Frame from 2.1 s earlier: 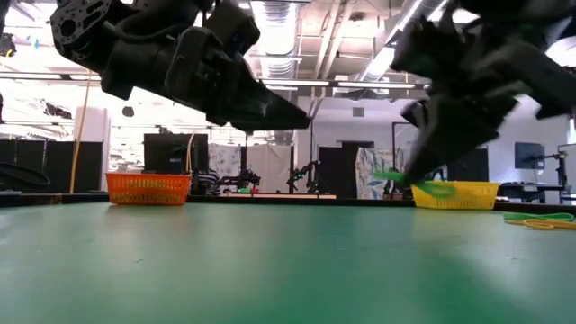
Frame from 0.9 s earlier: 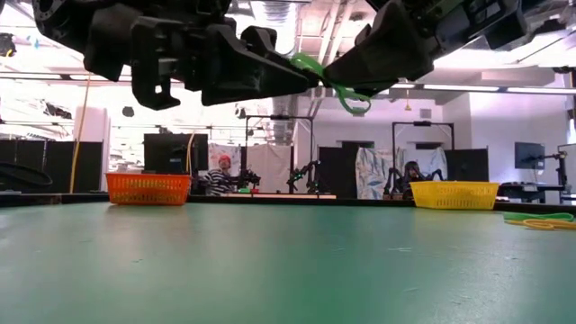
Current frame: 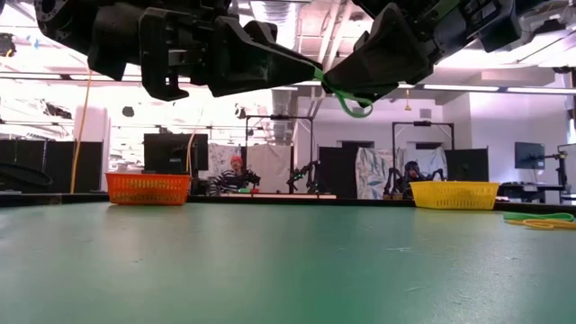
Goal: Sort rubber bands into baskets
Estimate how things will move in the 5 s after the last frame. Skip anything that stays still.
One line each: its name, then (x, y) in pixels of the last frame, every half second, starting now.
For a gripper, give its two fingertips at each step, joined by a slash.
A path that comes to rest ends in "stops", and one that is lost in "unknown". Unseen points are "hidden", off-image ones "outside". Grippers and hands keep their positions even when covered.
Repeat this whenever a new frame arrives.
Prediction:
green rubber band: (340, 91) (341, 93) (335, 89) (262, 119) (188, 150) (156, 168) hidden hidden hidden hidden hidden
yellow rubber band: (543, 224) (543, 224) (543, 224) (543, 224) (543, 224) (543, 224) (543, 224) (543, 224) (543, 224) (543, 224) (533, 213)
robot's left gripper: (320, 70)/(314, 71) (316, 72)/(316, 72) (315, 74)/(315, 74) (257, 125)/(257, 125) (185, 135)/(185, 135) (155, 154)/(155, 155) (147, 157)/(155, 163) (200, 145)/(208, 144) (253, 129)/(256, 124) (279, 196)/(280, 198) (283, 193)/(283, 196)
robot's right gripper: (325, 83)/(325, 84) (325, 85)/(325, 85) (329, 121)/(325, 129) (345, 158)/(341, 161) (349, 167)/(345, 168) (350, 168)/(346, 169) (349, 167)/(346, 168) (351, 169)/(347, 170) (400, 184)/(392, 184) (517, 167)/(501, 175) (568, 218)/(547, 216)

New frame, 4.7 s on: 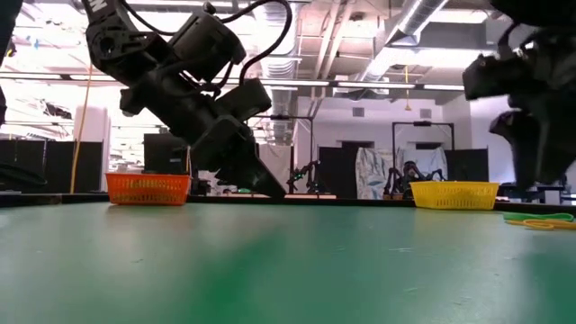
yellow rubber band: (543, 224) (526, 205) (510, 186) (409, 116) (355, 75) (319, 51) (321, 64) (345, 99) (386, 131) (425, 149) (446, 167)
robot's left gripper: (282, 194)/(283, 196) (283, 193)/(283, 197) (289, 186)/(291, 187) (327, 118)/(326, 106) (342, 75)/(339, 54) (355, 47)/(347, 18) (342, 106)/(346, 94) (323, 148)/(323, 139) (313, 146)/(305, 133) (306, 141)/(297, 126) (305, 141)/(297, 128)
robot's right gripper: (542, 178)/(520, 185) (574, 238)/(555, 233) (520, 200)/(519, 200) (407, 100)/(407, 100) (356, 60)/(356, 60) (327, 24)/(327, 24) (324, 38)/(324, 39) (338, 71)/(339, 71) (379, 110)/(380, 110) (422, 131)/(423, 130) (437, 146)/(438, 146)

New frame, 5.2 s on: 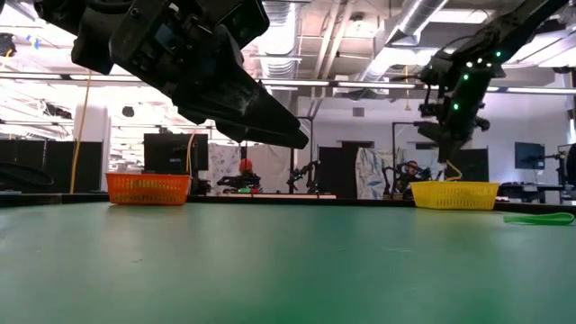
green rubber band: (539, 219) (539, 219) (539, 219) (539, 219) (539, 219) (539, 219) (539, 219) (539, 219) (539, 219) (488, 193) (432, 165)
robot's left gripper: (305, 142)/(297, 128) (303, 142)/(295, 127) (304, 141)/(294, 128) (304, 141)/(294, 128) (305, 141)/(297, 129) (304, 143)/(295, 132) (307, 141)/(300, 133) (308, 142)/(301, 133) (308, 142)/(301, 133) (308, 142)/(301, 133) (329, 111)/(330, 102)
robot's right gripper: (440, 157)/(441, 157) (445, 190)/(445, 189) (437, 180)/(446, 178) (439, 163)/(451, 161) (443, 167)/(455, 165) (458, 153)/(466, 157) (480, 119)/(482, 129) (529, 181)/(525, 185) (538, 226)/(531, 219) (518, 220)/(518, 220) (430, 163)/(430, 163)

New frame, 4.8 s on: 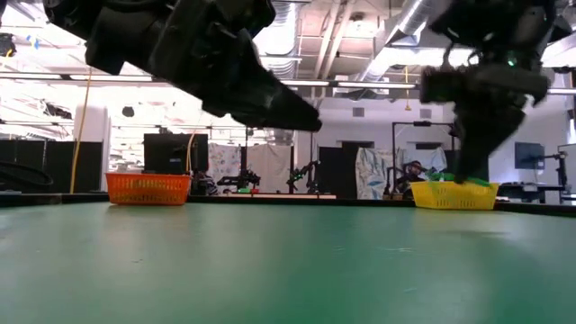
green rubber band: (457, 178) (395, 146) (358, 117) (346, 114) (343, 122) (326, 125) (265, 130) (203, 131) (179, 153) (174, 169) (173, 172)
robot's left gripper: (319, 127)/(316, 119) (334, 107)/(341, 94) (333, 110)/(344, 94) (334, 108)/(344, 94) (339, 106)/(339, 105) (325, 118)/(325, 118) (269, 114)/(269, 114) (210, 117)/(210, 117) (178, 152)/(178, 152) (182, 164)/(182, 164) (181, 165)/(181, 165)
robot's right gripper: (466, 189)/(466, 189) (392, 139)/(392, 139) (350, 106)/(350, 106) (337, 102)/(337, 102) (338, 109)/(338, 109) (340, 112)/(341, 114) (342, 113)/(345, 120) (344, 131)/(345, 135) (345, 143)/(346, 145) stops

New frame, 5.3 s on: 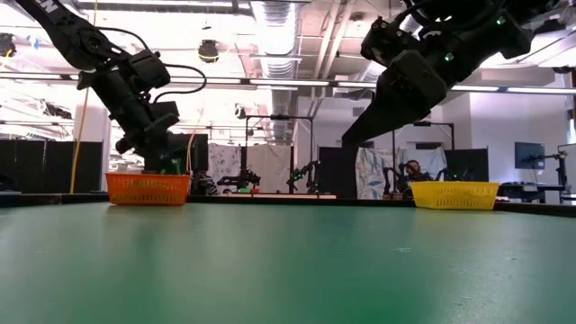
robot's left gripper: (172, 171)/(172, 171) (156, 177)/(161, 177) (155, 177)/(163, 176) (166, 152)/(174, 150) (169, 96)/(172, 89) (160, 80)/(161, 71) (167, 84)/(167, 75) (169, 76)/(167, 68) (168, 91)/(167, 83) (166, 96)/(163, 90) (165, 96)/(162, 91)
robot's right gripper: (344, 141)/(345, 143) (343, 140)/(345, 142) (343, 139)/(345, 142) (343, 139)/(344, 141) (343, 102)/(342, 104) (399, 21)/(391, 31) (446, 14)/(436, 28) (472, 13)/(461, 30) (459, 41)/(452, 55) (450, 71)/(446, 80) (444, 89)/(443, 98)

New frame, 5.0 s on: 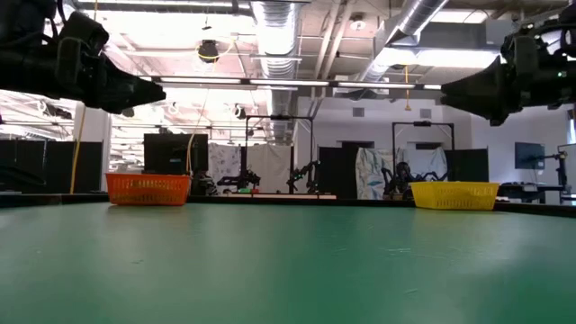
robot's left gripper: (165, 96)/(162, 91) (162, 113)/(159, 108) (160, 121)/(156, 118) stops

